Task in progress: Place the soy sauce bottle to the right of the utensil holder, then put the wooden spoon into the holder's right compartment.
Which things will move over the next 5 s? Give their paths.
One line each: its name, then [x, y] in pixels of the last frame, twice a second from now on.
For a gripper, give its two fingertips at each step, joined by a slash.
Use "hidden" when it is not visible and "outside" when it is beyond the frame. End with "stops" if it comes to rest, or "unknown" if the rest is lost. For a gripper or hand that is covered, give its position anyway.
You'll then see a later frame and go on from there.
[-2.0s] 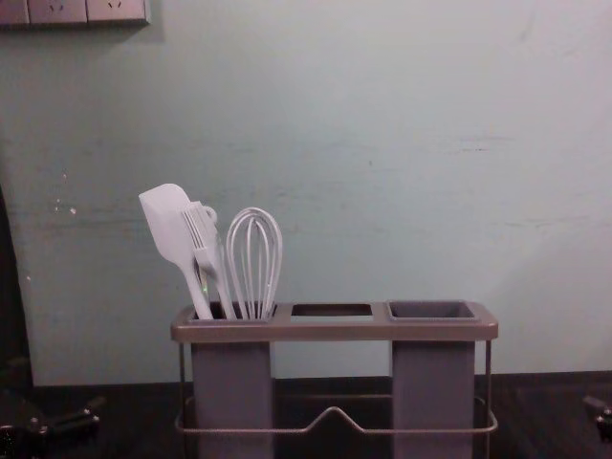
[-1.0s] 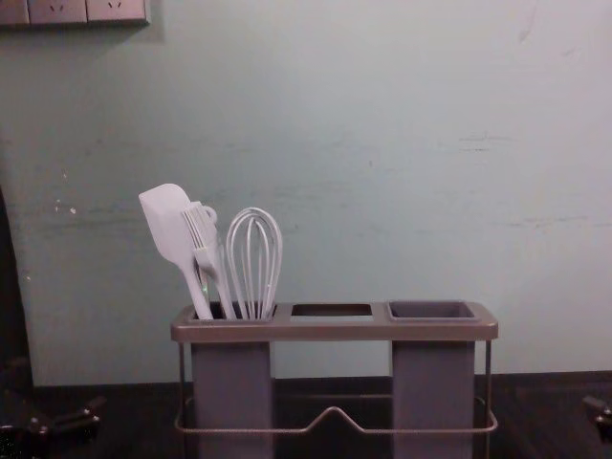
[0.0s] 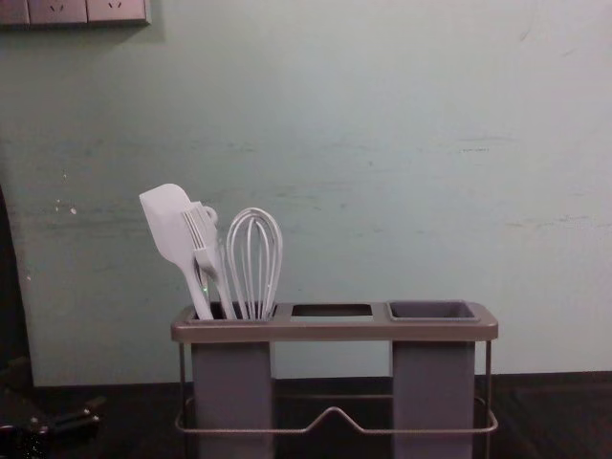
soy sauce bottle with red cap: hidden hidden hidden hidden hidden hidden hidden hidden [609, 441] [603, 398] [584, 383]
right gripper: outside outside outside outside outside [577, 408]/[610, 378] [579, 404]/[610, 377] [590, 389]/[610, 374] [591, 356]/[610, 344] [580, 313]/[606, 297] [550, 308]/[579, 295]

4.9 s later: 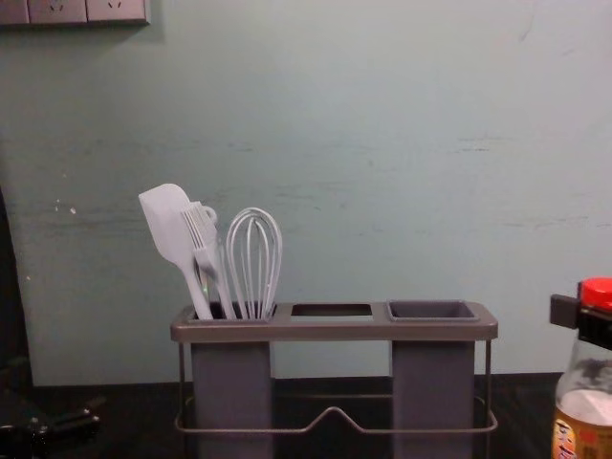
soy sauce bottle with red cap: [589, 384] [565, 380] [542, 377] [529, 380] [535, 382] [526, 387] stops
right gripper: [555, 309]/[583, 296] [529, 304]/[560, 292] [505, 300]/[538, 290] [492, 303]/[526, 294] [501, 304]/[535, 296] [496, 303]/[549, 289] [518, 287]/[588, 263] [501, 321]/[573, 282] [447, 385]/[520, 336] [417, 421]/[489, 366] [417, 427]/[491, 374]

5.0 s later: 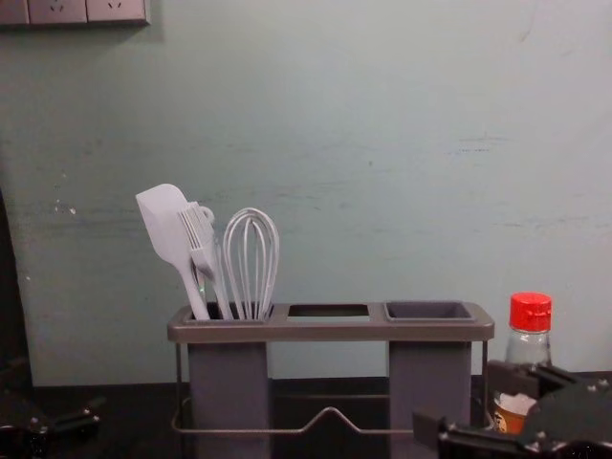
right gripper: [417, 427]/[491, 374] [430, 457]/[503, 453] [440, 457]/[511, 456] [450, 457]/[518, 457] [428, 457]/[492, 457] [388, 457]/[450, 457] [365, 457]/[427, 457] [358, 457]/[420, 457] [354, 457]/[416, 457] [358, 457]/[420, 457] [364, 457]/[427, 457]

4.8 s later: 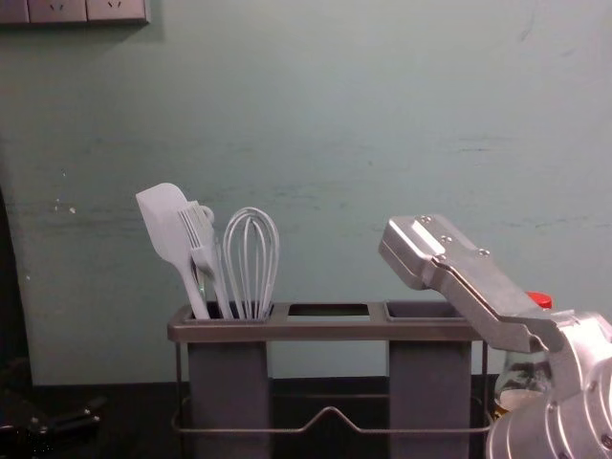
wooden spoon: hidden hidden hidden hidden hidden hidden hidden hidden [384, 451] [439, 421] [492, 333]
right gripper: [361, 457]/[424, 457] [369, 457]/[431, 457] [376, 457]/[438, 457] [369, 457]/[431, 457] [352, 457]/[414, 457] [338, 457]/[397, 457] [336, 457]/[385, 457] [338, 457]/[382, 457] [343, 457]/[389, 457] [388, 409]/[438, 365] [429, 278]/[482, 216]

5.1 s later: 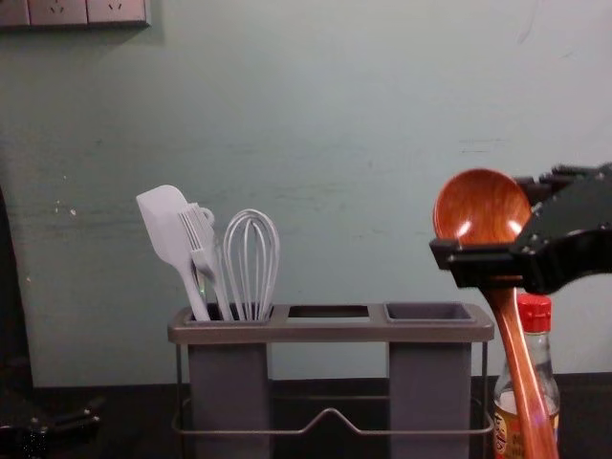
wooden spoon: [501, 314] [461, 239] [435, 190] [415, 172] [418, 263] [436, 305] [447, 330] stops
right gripper: [435, 250]/[489, 186] [404, 177]/[457, 113] [383, 135]/[442, 69] [366, 121]/[429, 55] [367, 200]/[427, 137] [373, 207]/[440, 145] [395, 240]/[467, 177] [439, 312]/[516, 246] [483, 362]/[555, 299] [525, 380]/[579, 326] [567, 397]/[603, 353]

